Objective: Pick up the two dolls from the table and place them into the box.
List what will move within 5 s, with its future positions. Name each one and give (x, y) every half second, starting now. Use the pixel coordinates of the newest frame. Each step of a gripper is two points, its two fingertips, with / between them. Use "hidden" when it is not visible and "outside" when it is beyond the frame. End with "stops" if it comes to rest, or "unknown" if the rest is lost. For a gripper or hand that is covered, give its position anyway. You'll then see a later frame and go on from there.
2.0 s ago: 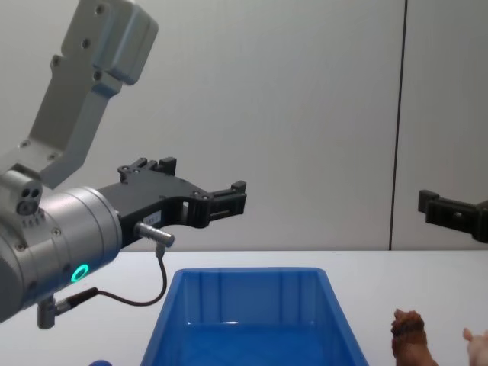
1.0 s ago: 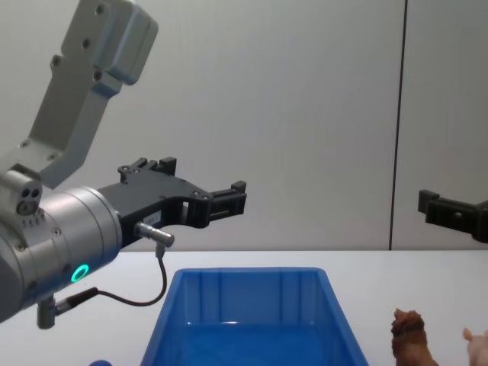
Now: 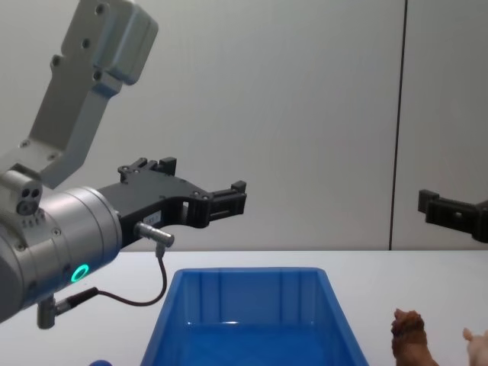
pink toy pig: (482, 355) (482, 355) (482, 355) (482, 355) (482, 355) (482, 355) (481, 351) (477, 329) (443, 279) (377, 252) (316, 275)
robot's right gripper: (422, 203)/outside (427, 213)/outside (442, 248)/outside (450, 298)/outside (458, 339)/outside outside outside (471, 359)/outside (433, 291)/(460, 285) (366, 260)/(390, 253) (273, 281)/(303, 269)

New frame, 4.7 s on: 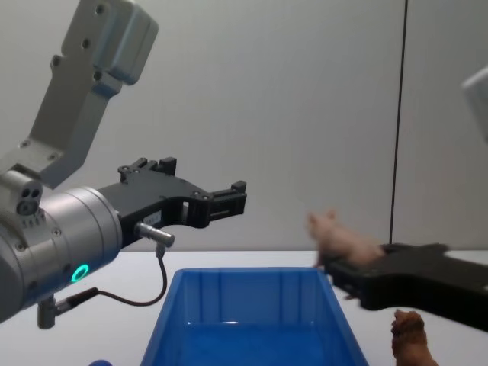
pink toy pig: (345, 249) (297, 293) (248, 337) (220, 364) stops
brown toy lion: (413, 350) (413, 350) (413, 350) (413, 350) (413, 350) (413, 350) (413, 350) (412, 348) (410, 345) (390, 284) (326, 242)
robot's right gripper: (331, 262)/(355, 254) (247, 290)/(289, 272) (242, 291)/(302, 266) (297, 282)/(360, 261) (362, 296)/(431, 278) (381, 338)/(452, 321) outside/(443, 353) outside outside/(426, 362) (383, 304)/(406, 299) (316, 255)/(337, 250)

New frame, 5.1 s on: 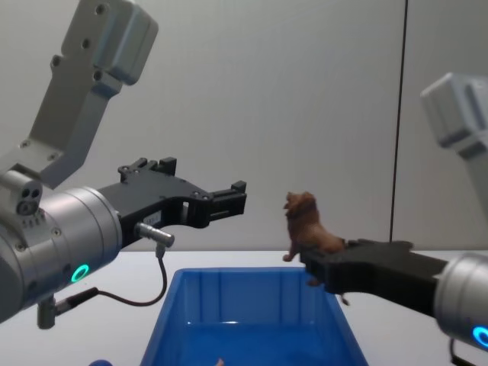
brown toy lion: (312, 236) (255, 330) (250, 330) stops
robot's left gripper: (171, 167)/(236, 191) (171, 167)/(236, 191) (171, 167)/(236, 191) (171, 167)/(236, 191) (171, 167)/(236, 191) (147, 181)/(213, 203) (108, 220)/(176, 238) (82, 262)/(150, 276) (57, 301)/(126, 316) (49, 326)/(117, 344) (55, 344)/(122, 362)
robot's right gripper: (304, 253)/(325, 248) (261, 257)/(307, 247) (279, 240)/(341, 229) (343, 253)/(409, 244) (375, 267)/(444, 259) (385, 270)/(455, 263) (387, 272)/(458, 264) stops

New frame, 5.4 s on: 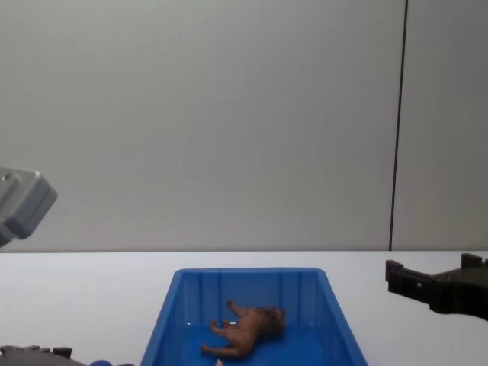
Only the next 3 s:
rounded blue toy: (101, 364) (98, 364) (101, 354) (119, 311) (158, 260) (211, 275) (279, 336)
robot's left gripper: (63, 357)/outside (78, 364)/outside (92, 356)/(108, 361) (109, 285)/(120, 289) (150, 237)/(157, 240) (202, 219)/(218, 224) (217, 213)/(260, 228)

